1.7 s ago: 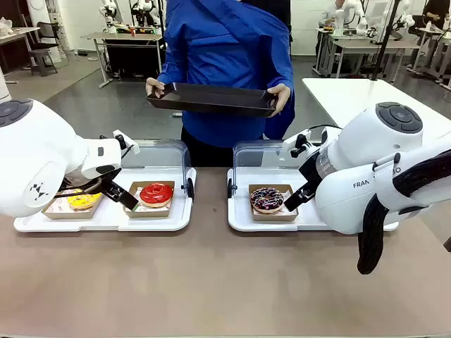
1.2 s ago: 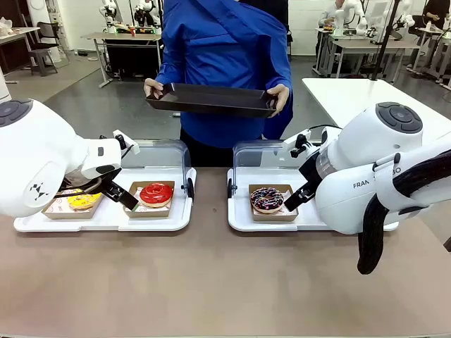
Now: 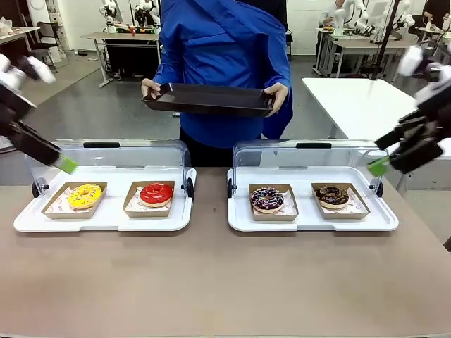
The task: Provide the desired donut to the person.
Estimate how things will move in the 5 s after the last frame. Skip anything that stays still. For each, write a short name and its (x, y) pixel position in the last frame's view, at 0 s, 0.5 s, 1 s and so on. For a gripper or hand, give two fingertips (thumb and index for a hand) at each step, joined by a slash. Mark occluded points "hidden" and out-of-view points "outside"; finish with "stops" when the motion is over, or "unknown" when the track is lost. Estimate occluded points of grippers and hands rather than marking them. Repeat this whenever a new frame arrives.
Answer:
black serving tray: (208, 100) (207, 100) (206, 100) (206, 101) (215, 101) (228, 101) (240, 101) (234, 100) (228, 99) (224, 99) (222, 100)
hand on the left: (160, 89)/(154, 98) (159, 89)/(152, 98) (157, 89)/(151, 98) (157, 90)/(150, 98) (159, 94)/(153, 108) (161, 104)/(154, 123) (156, 125)/(149, 139) (155, 126)/(148, 139) (154, 127)/(148, 139) stops
hand on the right: (264, 91)/(268, 115) (263, 91)/(267, 116) (261, 92)/(266, 116) (260, 96)/(266, 116) (267, 102)/(274, 116) (279, 101)/(284, 116) (289, 99)/(295, 114) (284, 96)/(290, 111) (279, 93)/(286, 108) (276, 93)/(282, 108) (274, 94)/(280, 108)
robot's left gripper: (77, 171)/(62, 157) (12, 144)/(4, 127) outside outside outside outside outside outside (73, 185)/(74, 158) (106, 232)/(114, 206) (122, 220)/(130, 196)
robot's right gripper: (376, 148)/(368, 171) (400, 139)/(401, 161) (402, 130)/(403, 152) (405, 128)/(405, 150) (412, 124)/(410, 147) (415, 125)/(413, 149) stops

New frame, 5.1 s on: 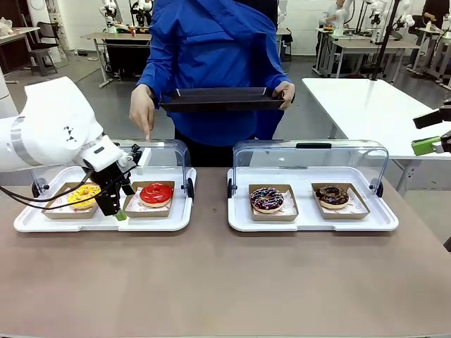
red glazed donut in cardboard box: (149, 199) (149, 199) (149, 199) (149, 199) (144, 195) (118, 175) (93, 154) (78, 141) (80, 143) (84, 146) (105, 140)
black serving tray: (222, 100) (221, 100) (221, 101) (221, 101) (220, 101) (219, 103) (217, 104) (216, 105) (216, 112) (215, 125) (210, 129)
hand on the left: (151, 128)/(148, 139) (151, 128)/(148, 139) (151, 129)/(148, 139) (152, 129)/(148, 139) (153, 127)/(148, 137) (157, 118)/(151, 127) (161, 109)/(154, 116) (163, 102)/(156, 111) (162, 99)/(155, 114) (158, 103)/(149, 120) (154, 105)/(145, 121)
hand on the right: (273, 94)/(280, 108) (274, 95)/(280, 109) (274, 95)/(280, 110) (274, 95)/(280, 110) (274, 95)/(280, 110) (273, 96)/(279, 112) (272, 97)/(278, 113) (272, 95)/(278, 114) (272, 97)/(281, 116) (273, 109)/(283, 126) (271, 116)/(280, 132)
robot's left gripper: (124, 219)/(132, 196) (130, 215)/(131, 212) (132, 218)/(132, 216) (132, 216)/(132, 216) (126, 206)/(126, 205) (89, 188)/(89, 187) (50, 164)/(50, 163) (46, 161)/(46, 160) (49, 163)/(49, 163) (52, 166)/(53, 165) (67, 161)/(67, 161)

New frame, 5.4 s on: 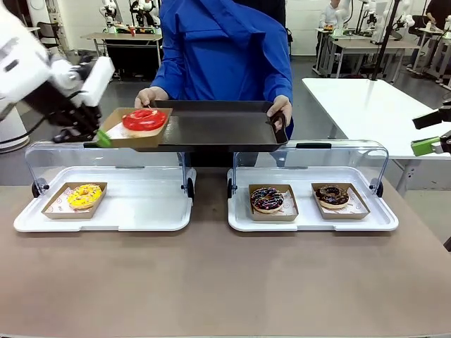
red glazed donut in cardboard box: (136, 127) (148, 126) (160, 125) (172, 124) (170, 123) (169, 123) (172, 116) (179, 111) (183, 109) (180, 106) (177, 106)
black serving tray: (209, 127) (209, 128) (209, 130) (209, 132) (207, 132) (206, 132) (208, 126) (211, 120) (213, 116) (208, 115) (205, 114)
hand on the left: (148, 104)/(140, 118) (150, 103)/(142, 119) (153, 103)/(144, 120) (155, 103)/(146, 120) (154, 103)/(145, 120) (153, 103)/(143, 120) (151, 103)/(143, 120) (153, 105)/(151, 119) (156, 107)/(156, 119) (155, 108)/(150, 118) (154, 107)/(148, 117)
hand on the right: (268, 115)/(278, 128) (269, 116)/(278, 130) (269, 118)/(279, 132) (269, 120)/(279, 134) (268, 120)/(278, 134) (266, 120)/(276, 134) (266, 118)/(274, 130) (267, 115)/(273, 127) (268, 113)/(273, 125) (266, 114)/(269, 125) (263, 115)/(266, 126)
robot's left gripper: (107, 144)/(107, 144) (143, 117)/(143, 117) (151, 127)/(153, 123) (151, 136)/(156, 124) (148, 139)/(156, 120) (146, 141)/(157, 118) (146, 138)/(156, 115) (143, 137)/(153, 115) (133, 131)/(141, 107) (54, 135)/(55, 107) outside

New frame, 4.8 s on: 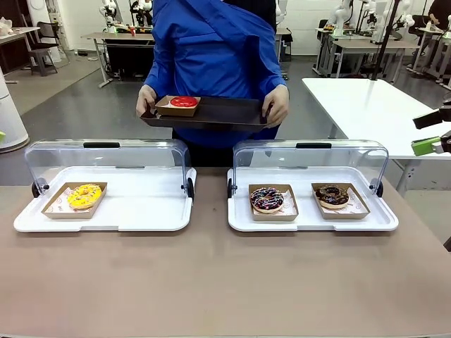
red glazed donut in cardboard box: (178, 106) (177, 108) (175, 107) (168, 105) (160, 105) (153, 106) (158, 107) (165, 106) (171, 105) stops
black serving tray: (205, 113) (205, 115) (202, 114) (194, 113) (187, 114) (180, 115) (184, 116) (190, 116) (196, 116) stops
hand on the left: (154, 106)/(148, 117) (154, 107)/(148, 117) (152, 106)/(146, 116) (144, 105)/(139, 114) (136, 105)/(131, 114) (129, 106)/(123, 115) (134, 106)/(128, 115) (140, 105)/(134, 114) (146, 104)/(140, 113) stops
hand on the right: (264, 115)/(266, 125) (263, 115)/(266, 126) (260, 115)/(263, 126) (253, 116)/(257, 127) (257, 122)/(263, 132) (265, 130)/(273, 139) (268, 132)/(276, 141) stops
robot's left gripper: (7, 141)/(2, 111) outside outside outside stops
robot's right gripper: (415, 126)/(413, 149) (415, 126)/(413, 149) (415, 126)/(413, 149) (415, 126)/(413, 149) (415, 126)/(413, 149) (415, 126)/(413, 149) (415, 126)/(413, 149) (337, 149)/(342, 175) (307, 196)/(312, 219) (296, 207)/(302, 231) (286, 204)/(291, 227)

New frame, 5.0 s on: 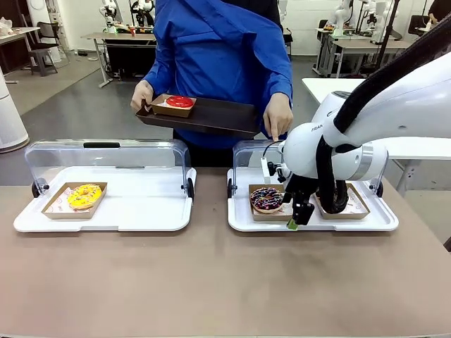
sprinkled chocolate donut in cardboard box: (273, 202) (273, 202) (273, 202) (273, 202) (273, 201) (272, 201) (273, 198) (282, 178) (298, 150) (300, 142) (300, 143)
hand on the right: (270, 134)/(276, 142) (270, 134)/(276, 142) (270, 134)/(276, 142) (270, 134)/(276, 142) (268, 129)/(272, 139) (260, 123)/(266, 133) (253, 118)/(261, 128) (254, 120)/(261, 129) (254, 120)/(260, 130) (253, 120)/(259, 129) (259, 115)/(264, 126)
robot's right gripper: (286, 204)/(291, 227) (288, 211)/(291, 221) (291, 216)/(291, 216) (293, 217)/(293, 217) (292, 217)/(293, 217) (289, 212)/(289, 212) (296, 207)/(296, 207) (312, 189)/(312, 189) (333, 164)/(334, 164) (338, 154)/(338, 155) (338, 155)/(338, 156)

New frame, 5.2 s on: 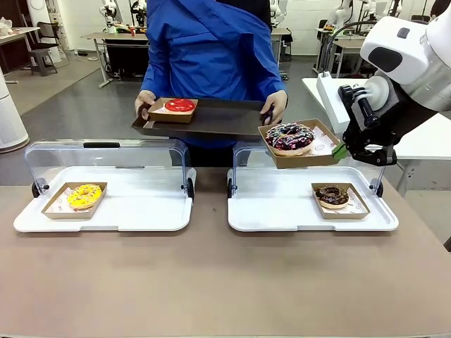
red glazed donut in cardboard box: (173, 110) (170, 123) (168, 125) (168, 125) (168, 125) (168, 125) (169, 124) (170, 124) (213, 118) (268, 111) (322, 104)
sprinkled chocolate donut in cardboard box: (300, 143) (300, 144) (300, 144) (286, 137) (262, 125) (246, 122) (241, 123) (235, 124) hidden hidden hidden
black serving tray: (202, 120) (202, 131) (200, 133) (200, 133) (200, 134) (201, 134) (201, 133) (202, 133) (240, 124) (287, 113) (334, 101)
hand on the left: (153, 104)/(145, 118) (144, 114)/(138, 132) (142, 117)/(137, 135) (142, 117)/(137, 135) (142, 118)/(137, 135) (143, 117)/(137, 135) (144, 117)/(138, 135) (145, 117)/(139, 135) outside outside outside
hand on the right: (261, 113)/(266, 125) (266, 123)/(273, 133) (265, 124)/(273, 134) (266, 123)/(274, 134) (267, 123)/(274, 134) (267, 123)/(274, 135) (268, 123)/(273, 136) (268, 123)/(273, 137) (275, 120)/(278, 133) (284, 118)/(284, 127) (292, 115)/(290, 121)
robot's right gripper: (338, 156)/(338, 156) (337, 156)/(338, 156) (337, 156)/(338, 156) (337, 156)/(337, 156) (289, 134)/(289, 134) (261, 122)/(261, 122) (251, 120)/(252, 137) (248, 116)/(248, 138) stops

